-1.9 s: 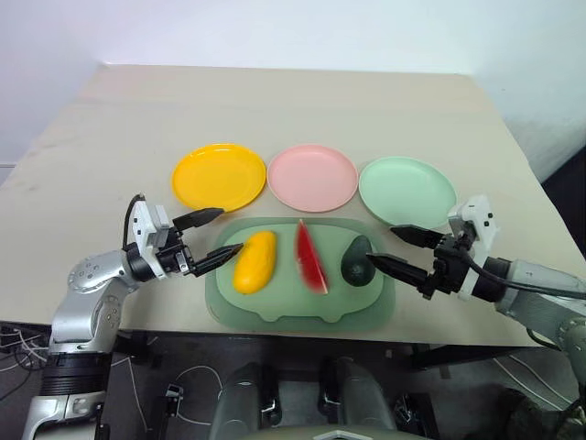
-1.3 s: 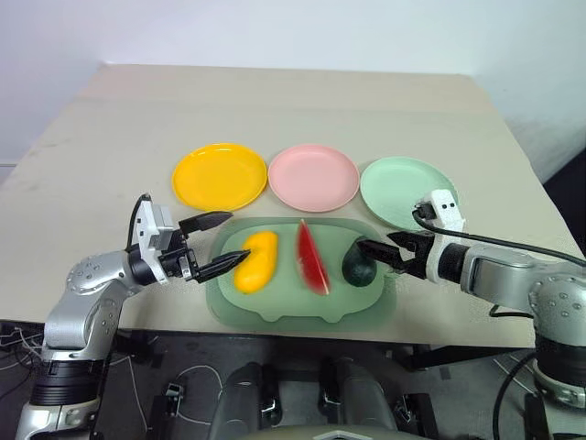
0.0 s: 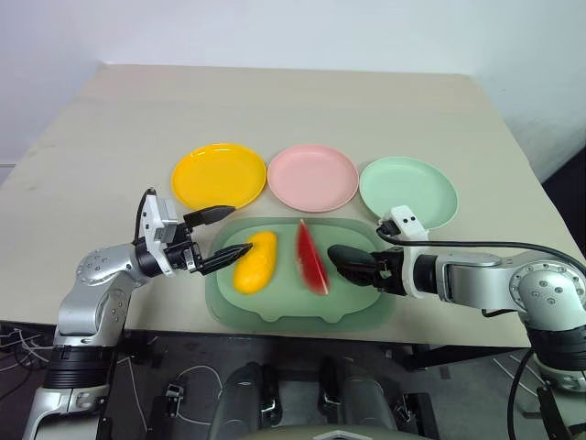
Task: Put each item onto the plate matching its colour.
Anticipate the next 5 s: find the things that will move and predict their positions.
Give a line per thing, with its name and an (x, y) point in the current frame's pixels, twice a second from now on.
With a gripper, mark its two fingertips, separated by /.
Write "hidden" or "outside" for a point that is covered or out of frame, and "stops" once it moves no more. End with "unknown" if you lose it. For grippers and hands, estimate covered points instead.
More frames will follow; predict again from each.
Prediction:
dark green avocado: (353, 264) (380, 208) (404, 192) (408, 190) (390, 201) (388, 203) (386, 204) (385, 204) (383, 204) (380, 202) (375, 202)
red watermelon slice: (311, 258) (309, 258) (309, 258) (309, 258) (309, 258) (308, 258) (301, 259) (299, 258) (309, 215) (315, 162) (295, 171)
yellow mango: (255, 262) (254, 262) (254, 262) (253, 263) (253, 263) (252, 263) (252, 263) (252, 263) (250, 264) (247, 265) (243, 266)
right gripper: (343, 265)/(336, 269) (368, 210)/(363, 215) (394, 192)/(387, 198) (409, 180)/(396, 188) (360, 199)/(332, 206) (317, 242)/(292, 258) (311, 253)/(286, 271) (309, 254)/(293, 269) (318, 213)/(304, 226) (326, 160)/(309, 173) (313, 163)/(289, 182)

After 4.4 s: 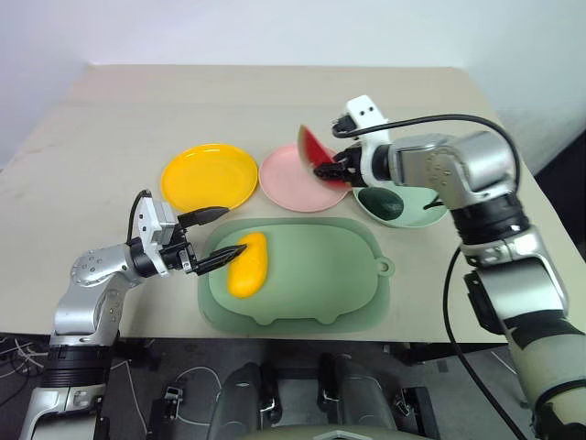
red watermelon slice: (320, 160) (299, 169) (290, 177) (293, 181) (296, 184) (298, 184) (301, 185) (305, 186) stops
yellow mango: (247, 265) (244, 266) (242, 266) (243, 265) (244, 265) (247, 263) (264, 260) (284, 257) (293, 259) (273, 261) (271, 275)
left gripper: (229, 210)/(247, 246) (226, 213)/(245, 249) (223, 215)/(243, 252) (218, 217)/(238, 254) (212, 219)/(233, 257) (221, 229)/(247, 256) (241, 243)/(262, 264) (264, 257)/(277, 273) (276, 253)/(285, 264) (267, 234)/(279, 258) (270, 242)/(282, 271)
right gripper: (329, 159)/(313, 171) (316, 162)/(293, 180) (308, 163)/(286, 184) (321, 183)/(298, 211) (334, 203)/(310, 237) (335, 203)/(311, 237) (341, 203)/(316, 235) (347, 203)/(320, 234) (348, 203)/(322, 234) (355, 206)/(328, 236) (360, 207)/(332, 236)

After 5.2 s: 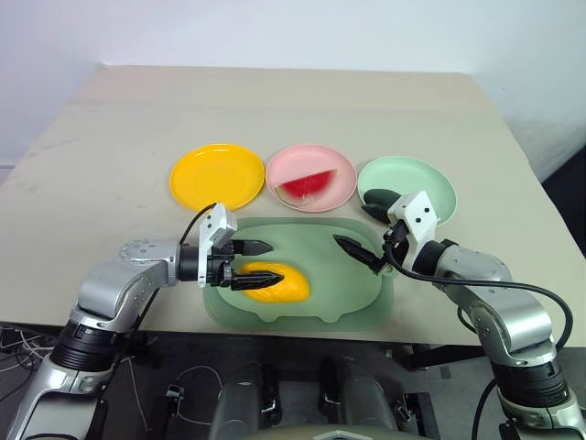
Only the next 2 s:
yellow mango: (274, 282) (268, 291) (259, 276) (232, 193) (210, 167)
left gripper: (274, 247)/(285, 277) (269, 267)/(274, 300) (257, 256)/(267, 286) (219, 181)/(245, 195) (194, 161)/(226, 170)

